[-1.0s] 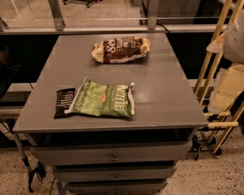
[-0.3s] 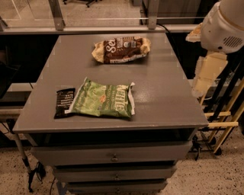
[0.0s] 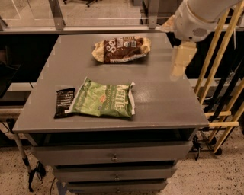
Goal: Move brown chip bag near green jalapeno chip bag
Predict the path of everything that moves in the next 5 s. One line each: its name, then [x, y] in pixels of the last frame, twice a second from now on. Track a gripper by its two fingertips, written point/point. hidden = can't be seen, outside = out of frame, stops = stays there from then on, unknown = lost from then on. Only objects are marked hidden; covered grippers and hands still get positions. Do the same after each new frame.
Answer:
brown chip bag: [121, 50] [121, 50] [121, 50] [121, 50] [121, 50] [121, 50] [121, 50] [121, 48] [122, 47] [126, 48] [127, 51]
robot gripper: [174, 78]/[161, 29] [154, 72]/[145, 25] [152, 71]/[144, 24] [145, 64]/[140, 18] [139, 63]/[136, 19] [134, 64]/[131, 25] [130, 64]/[125, 33] [130, 54]/[127, 36] [131, 46]/[128, 35] [133, 46]/[131, 35] [134, 51]/[135, 39]

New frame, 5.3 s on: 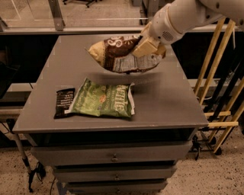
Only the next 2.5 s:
brown chip bag: [127, 54] [126, 61] [126, 63] [126, 67] [128, 75] [127, 75]
robot gripper: [135, 54]/[137, 42] [134, 62]/[137, 49] [133, 64]/[137, 51] [132, 66]/[136, 51] [129, 76]/[141, 40] [140, 85]/[153, 44]

